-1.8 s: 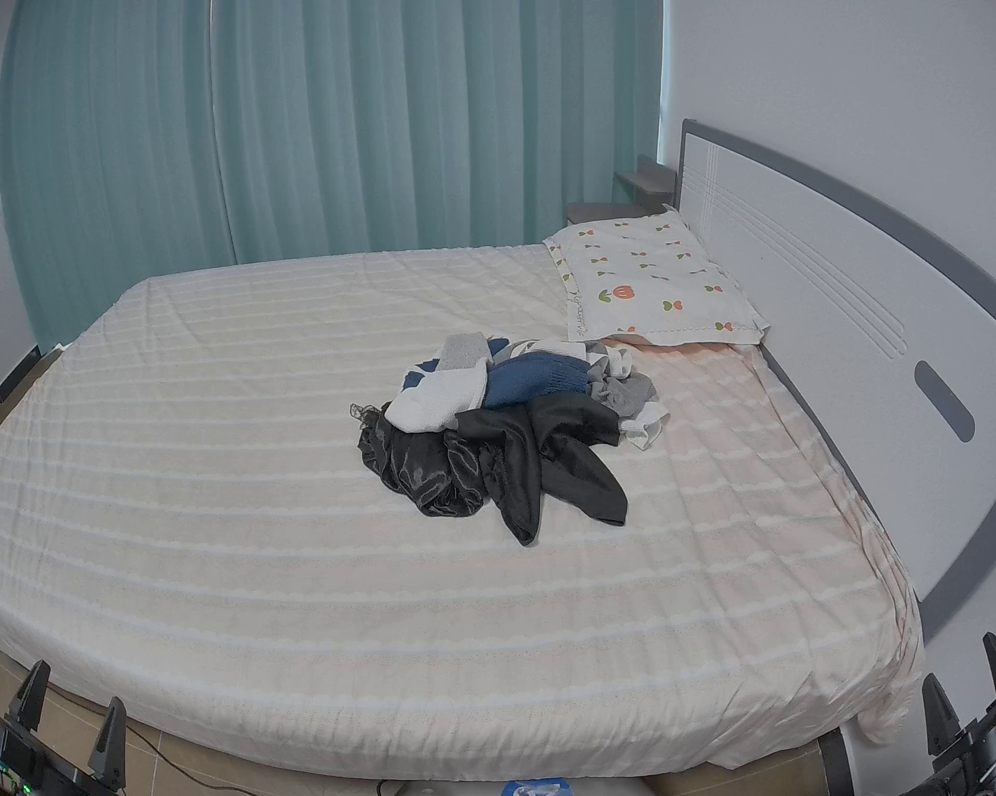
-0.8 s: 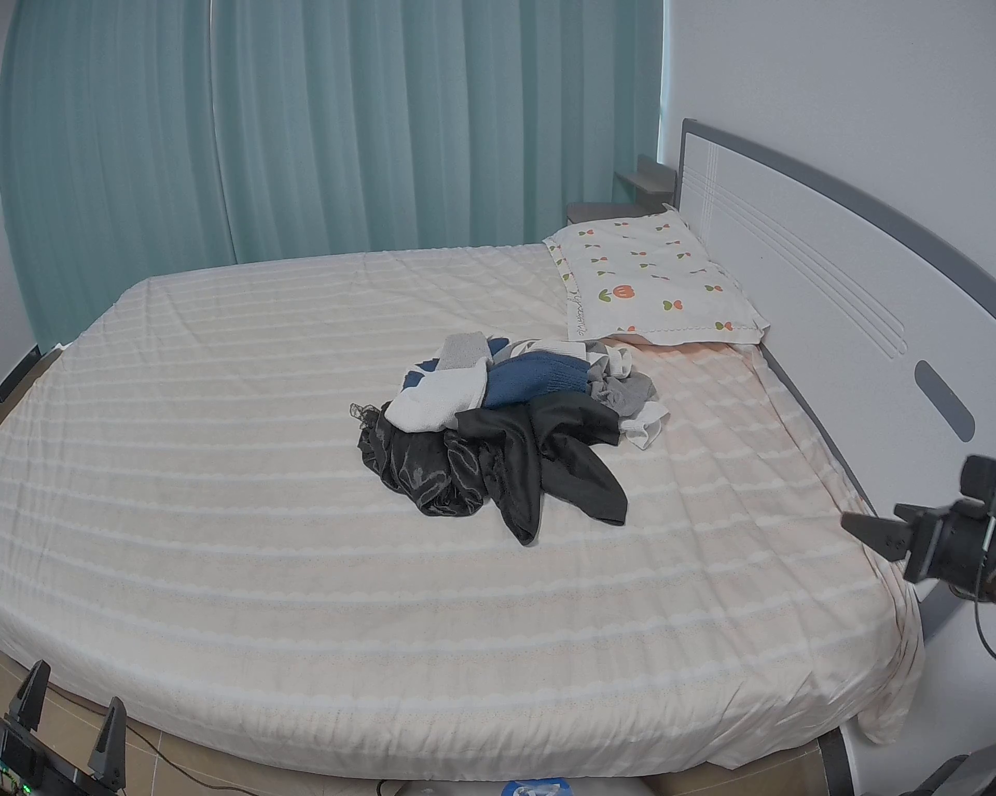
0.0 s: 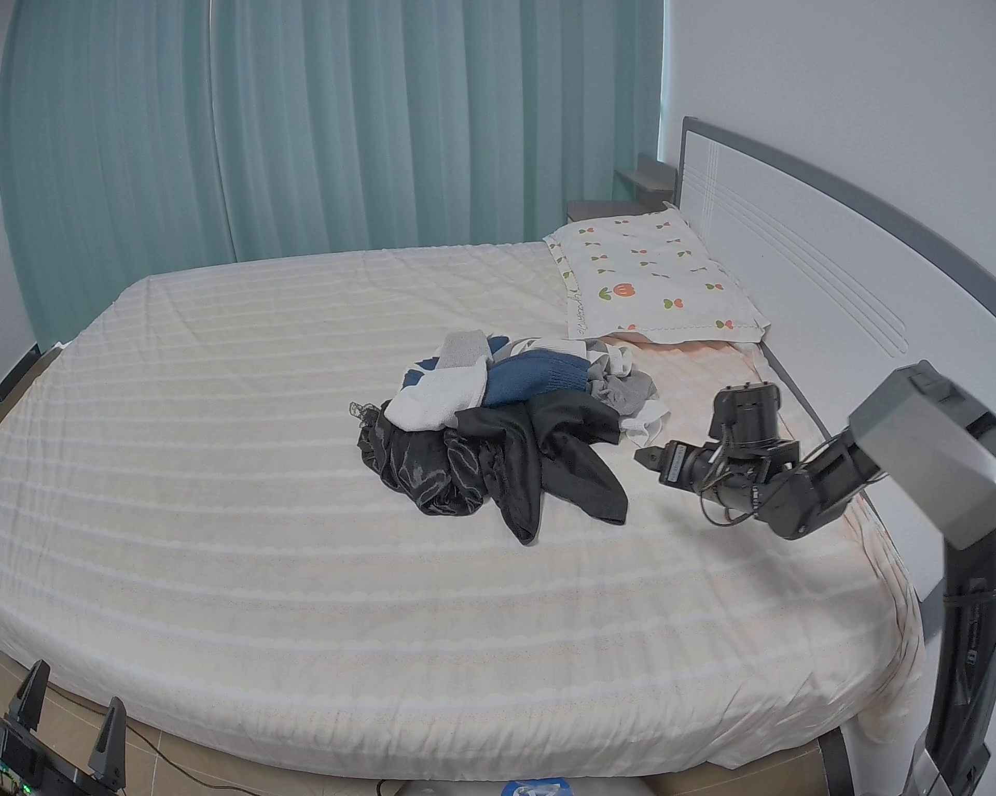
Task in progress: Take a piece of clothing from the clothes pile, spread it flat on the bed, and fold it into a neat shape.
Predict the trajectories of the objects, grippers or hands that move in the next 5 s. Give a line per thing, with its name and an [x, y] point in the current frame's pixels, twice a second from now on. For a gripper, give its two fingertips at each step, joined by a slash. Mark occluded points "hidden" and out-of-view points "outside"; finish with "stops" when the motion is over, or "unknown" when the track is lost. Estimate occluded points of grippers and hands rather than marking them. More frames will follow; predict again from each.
black T-shirt: [542, 452] [542, 452] [542, 452] [550, 459] [566, 471] [584, 488] [596, 497] [603, 502] [606, 506] [597, 504] [580, 498]
robot's left gripper: [46, 663]/[117, 700] [45, 663]/[116, 699] [46, 663]/[116, 699] [45, 663]/[115, 698] [18, 595]/[80, 634] [134, 529]/[203, 542] [317, 501]/[396, 485] [472, 500]/[538, 472] [502, 544]/[561, 516] [523, 531]/[529, 528] [487, 518]/[490, 515]
robot's right gripper: [639, 449]/[698, 466] [578, 477]/[634, 490] [588, 487]/[607, 491] [620, 509]/[623, 510] [662, 543]/[665, 544] [685, 565]/[688, 567] [699, 590]/[702, 591] [711, 599]/[714, 601] [716, 603]/[720, 604] [720, 592]/[723, 594] [720, 559]/[723, 561]

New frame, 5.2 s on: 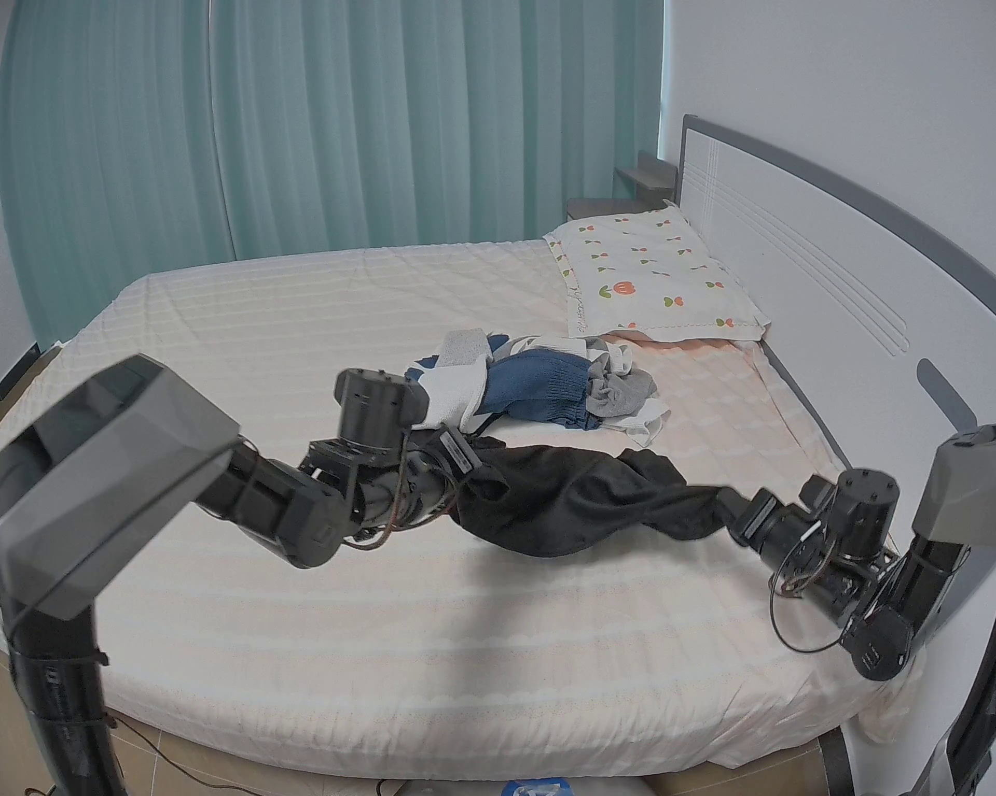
black T-shirt: [573, 496] [548, 499] [529, 522] [531, 526] [535, 527] [540, 530] [548, 535] [554, 543] [556, 553] [559, 558] [573, 565]
robot's left gripper: [466, 468]/[469, 465] [414, 472]/[417, 468] [405, 520]/[408, 516] [400, 519]/[402, 515] [395, 511]/[397, 507] [384, 497]/[386, 492] [378, 493]/[380, 489] [375, 496]/[377, 491] [373, 500]/[375, 495] [372, 505]/[374, 501] [378, 519]/[381, 515]
robot's right gripper: [725, 487]/[727, 489] [688, 442]/[690, 444] [678, 484]/[681, 486] [682, 482]/[685, 484] [683, 477]/[686, 479] [685, 466]/[688, 468] [690, 451]/[693, 453] [688, 451]/[691, 453] [686, 450]/[689, 453] [684, 453]/[686, 456] [691, 462]/[694, 464]

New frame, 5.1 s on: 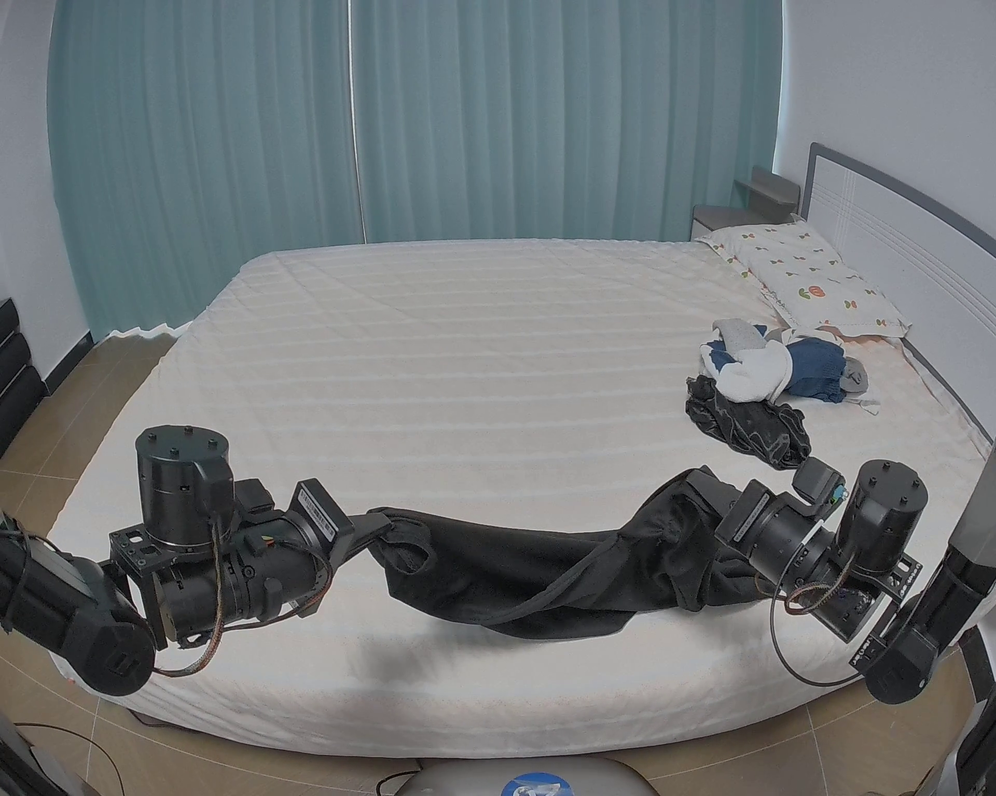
black T-shirt: [576, 566] [584, 567] [605, 487] [604, 449] [588, 489] [573, 541] [569, 562] [568, 574] [567, 587] [554, 588] [538, 585]
robot's left gripper: [386, 526]/[389, 521] [406, 571]/[409, 567] [363, 394]/[365, 388] [346, 312]/[348, 305] [385, 371]/[387, 366] [399, 411]/[400, 407] [380, 447]/[401, 380] [362, 484]/[386, 420] [353, 545]/[376, 475] [355, 544]/[371, 469] [351, 543]/[367, 467]
robot's right gripper: [697, 470]/[700, 472] [752, 472]/[754, 474] [888, 219]/[887, 225] [825, 123]/[826, 128] [739, 196]/[741, 199] [692, 284]/[695, 287] [656, 315]/[699, 347] [686, 422]/[733, 449] [711, 487]/[755, 517] [669, 496]/[720, 518] [612, 507]/[668, 519]

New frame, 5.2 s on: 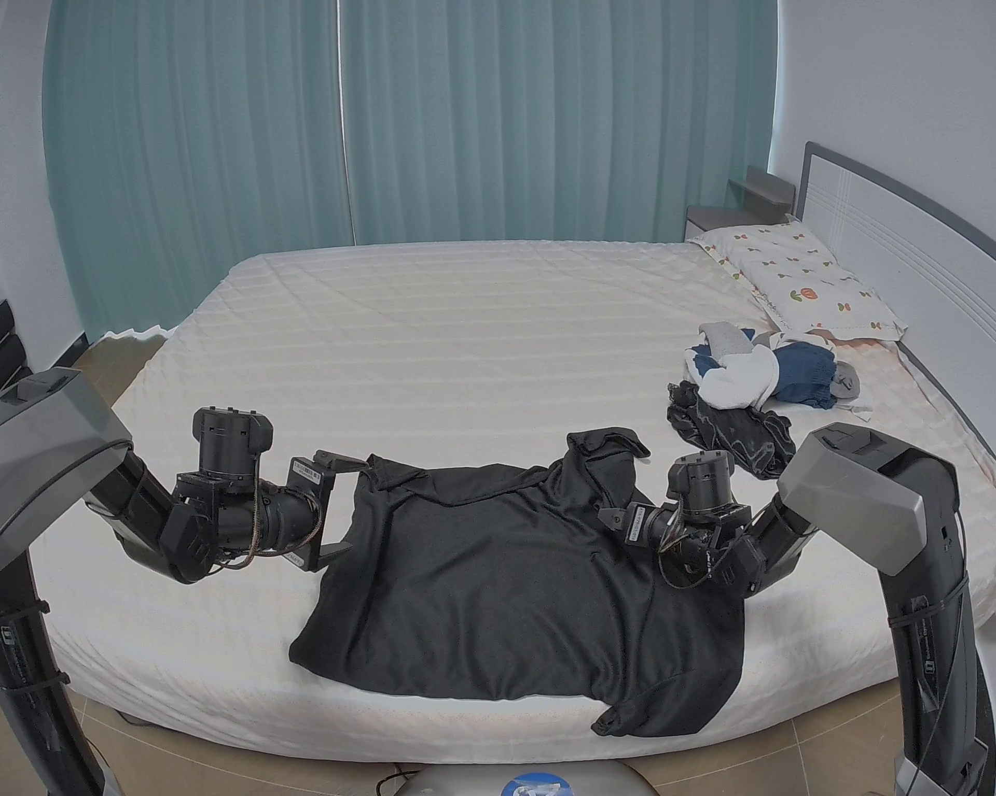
black T-shirt: [532, 585] [532, 585] [545, 578] [545, 574] [545, 570] [545, 567] [545, 567] [545, 562] stops
robot's left gripper: [351, 543]/[367, 467] [351, 545]/[367, 469] [350, 547]/[367, 472] [349, 550]/[366, 475] [349, 553]/[366, 478] [348, 557]/[366, 483] [347, 561]/[366, 487] [347, 562]/[366, 488] [345, 566]/[367, 494] [332, 585]/[367, 524] [327, 606]/[369, 552]
robot's right gripper: [606, 506]/[658, 517] [643, 494]/[646, 495] [697, 428]/[700, 429] [705, 381]/[710, 383] [689, 407]/[734, 428] [700, 503]/[745, 520] [708, 534]/[752, 551] [730, 533]/[734, 534] [737, 475]/[741, 478] [724, 490]/[765, 511] [724, 558]/[767, 580]

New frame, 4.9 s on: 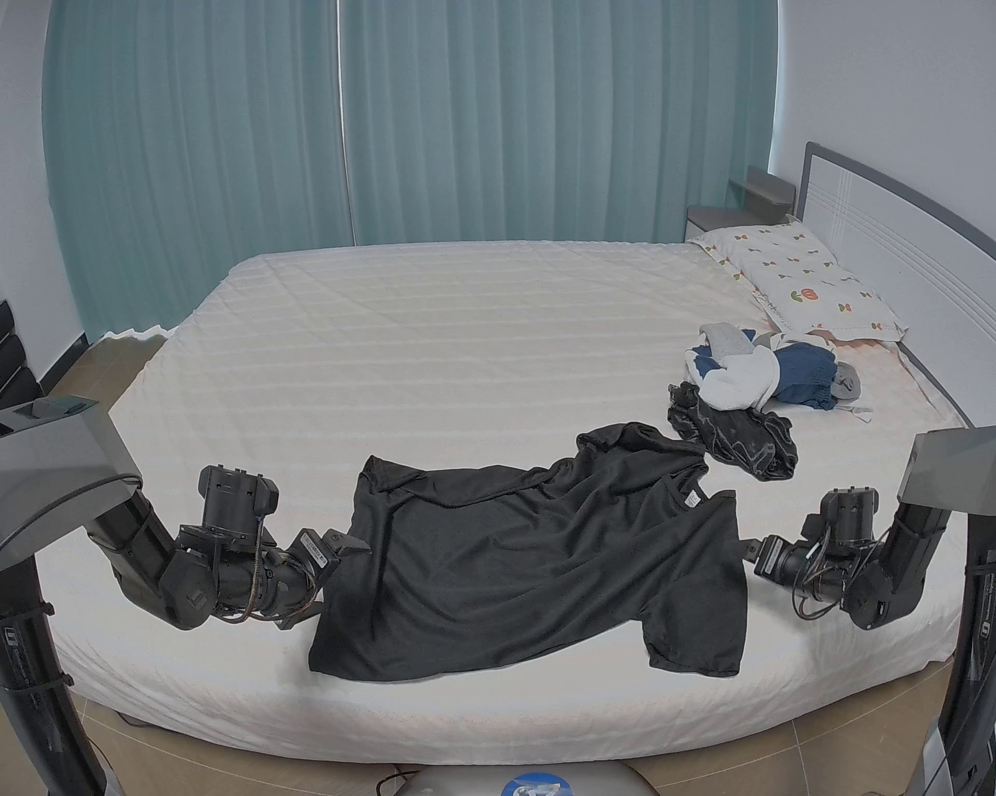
black T-shirt: [546, 557] [546, 557] [549, 559] [551, 561] [554, 564] [556, 566] [554, 581] [554, 588] [554, 589] [554, 602] [554, 615]
robot's left gripper: [326, 604]/[369, 549] [319, 618]/[367, 568] [319, 620]/[367, 571] [305, 630]/[359, 589] [299, 655]/[362, 626] [333, 653]/[340, 650] [314, 687]/[318, 686] [301, 691]/[319, 688] [291, 653]/[357, 625] [276, 628]/[338, 591] [290, 616]/[346, 573]
robot's right gripper: [728, 541]/[770, 564] [702, 611]/[748, 630] [702, 633]/[736, 644] [748, 662]/[750, 662] [771, 665]/[774, 665] [769, 668]/[772, 668] [774, 679]/[777, 678] [778, 697]/[781, 696] [762, 629]/[810, 638] [754, 589]/[800, 606] [750, 582]/[795, 602]

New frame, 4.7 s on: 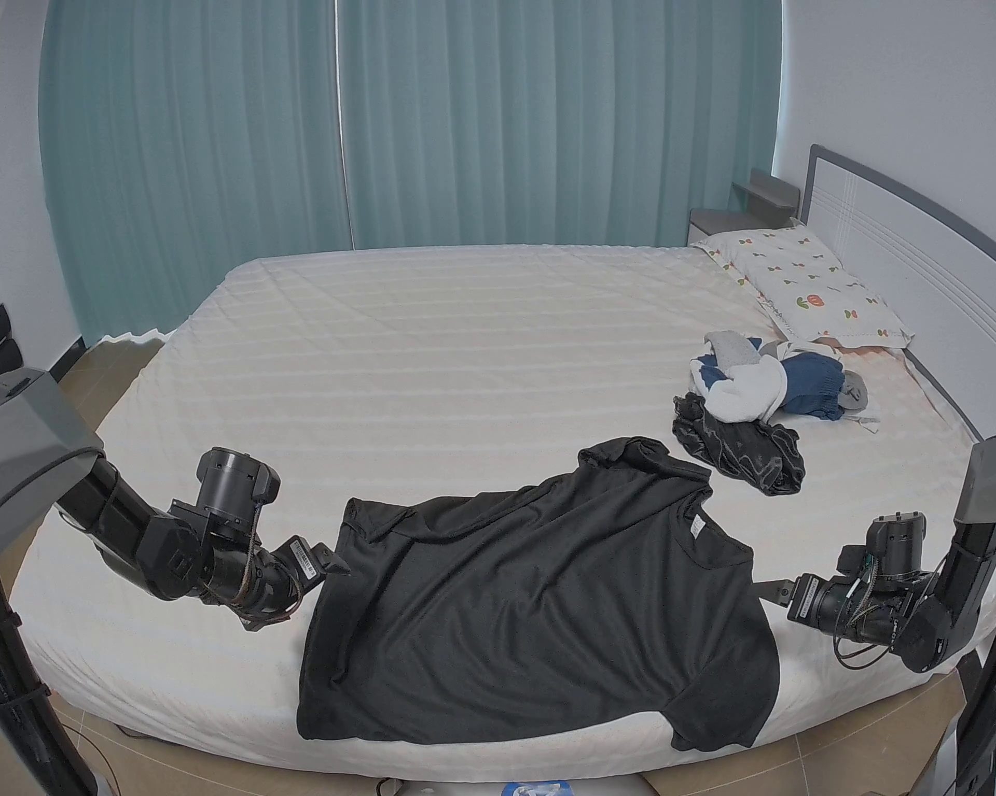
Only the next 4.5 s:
black T-shirt: [554, 608] [554, 621] [548, 628] [545, 625] [545, 611] [545, 623] [545, 627] [544, 626] [542, 624] [537, 620]
robot's left gripper: [288, 613]/[345, 570] [290, 624]/[348, 581] [292, 630]/[350, 589] [294, 633]/[353, 593] [298, 630]/[356, 589] [307, 617]/[363, 571] [344, 563]/[396, 516] [361, 557]/[410, 514] [369, 533]/[377, 526] [349, 485]/[352, 483]
robot's right gripper: [754, 583]/[799, 602] [748, 584]/[793, 604] [745, 588]/[790, 608] [744, 591]/[789, 611] [742, 593]/[787, 612] [739, 593]/[785, 611] stops

